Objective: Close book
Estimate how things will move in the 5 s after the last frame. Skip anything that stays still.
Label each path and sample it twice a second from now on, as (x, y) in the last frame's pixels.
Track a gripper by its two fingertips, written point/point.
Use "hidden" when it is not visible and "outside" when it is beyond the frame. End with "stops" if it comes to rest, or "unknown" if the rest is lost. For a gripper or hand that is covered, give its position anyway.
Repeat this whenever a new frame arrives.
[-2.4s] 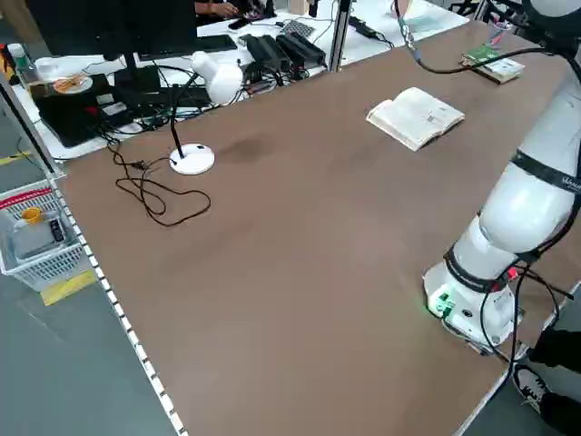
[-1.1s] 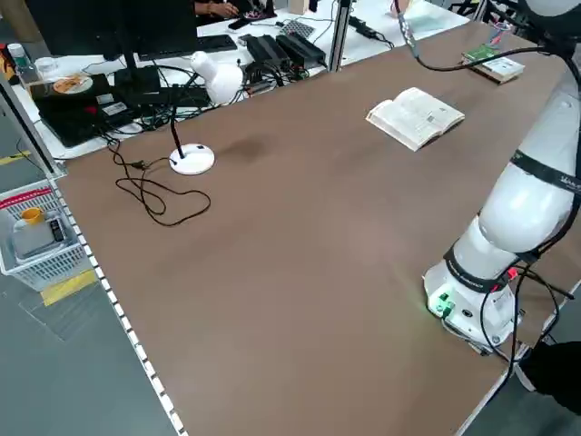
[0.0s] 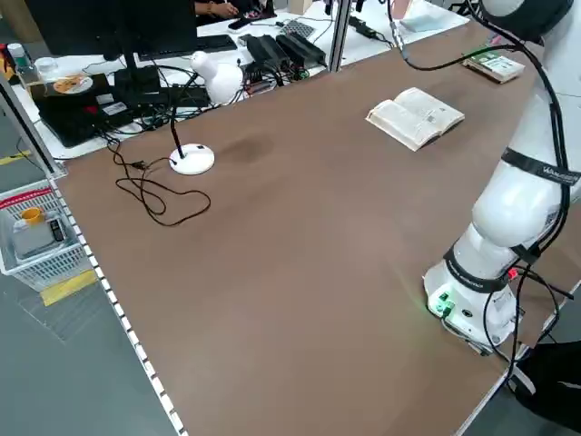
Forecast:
black robot gripper: (329, 14)/(359, 11) (342, 25)/(372, 22) (352, 36)/(380, 33) (354, 47)/(383, 44) (357, 58)/(385, 55) (356, 68)/(384, 65) (357, 75)/(384, 73) (359, 82)/(385, 79) (360, 85)/(385, 82) stops

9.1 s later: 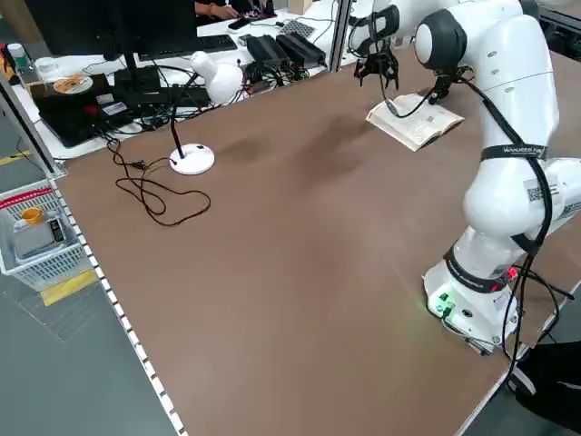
black robot gripper: (361, 86)/(387, 89) (363, 87)/(389, 89) (365, 88)/(391, 88) (366, 90)/(392, 88) (367, 91)/(392, 89) (369, 94)/(393, 91) (371, 98)/(394, 93) (372, 101)/(395, 95) (373, 104)/(396, 97) stops

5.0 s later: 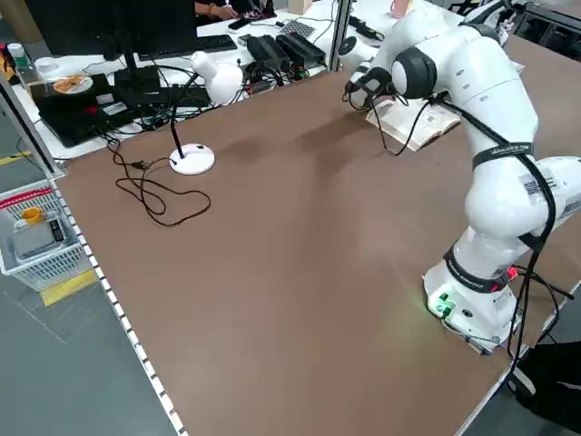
book with white cover: (415, 120) (415, 120) (415, 120) (416, 118) (419, 114) (420, 111) (421, 110) (423, 108) (425, 107) stops
black robot gripper: (372, 107)/(395, 100) (371, 109)/(394, 102) (371, 112)/(393, 104) (370, 113)/(393, 105) (370, 114)/(392, 105) (370, 114)/(392, 105) (372, 112)/(393, 103) (375, 109)/(396, 100) (379, 106)/(400, 97) (383, 103)/(404, 95) (388, 99)/(409, 91)

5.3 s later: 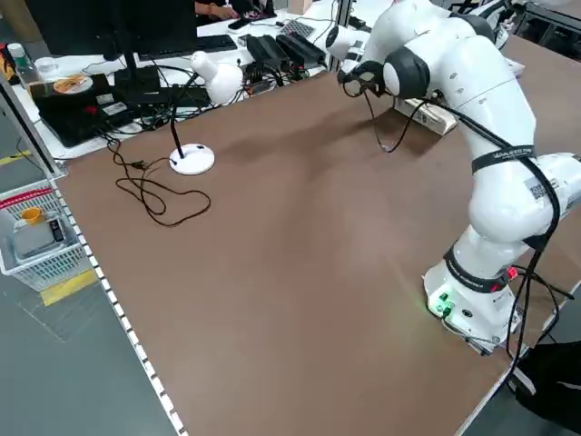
black robot gripper: (391, 95)/(411, 88) (394, 94)/(414, 87) (397, 92)/(417, 85) (399, 91)/(419, 85) (402, 89)/(422, 84) (404, 88)/(425, 84) (403, 82)/(424, 79) (401, 76)/(424, 74) (396, 66)/(419, 66) (383, 49)/(408, 50) (371, 33)/(396, 35)

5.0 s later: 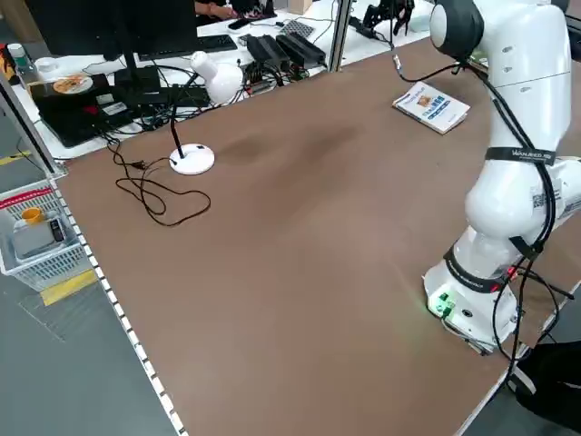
black robot gripper: (371, 33)/(396, 35) (344, 29)/(370, 28) (330, 27)/(357, 24) (325, 25)/(353, 22) (320, 23)/(348, 19) (323, 25)/(352, 21) (331, 31)/(360, 25) (332, 29)/(362, 24) (332, 26)/(362, 20) (332, 22)/(362, 17) (333, 21)/(363, 15)

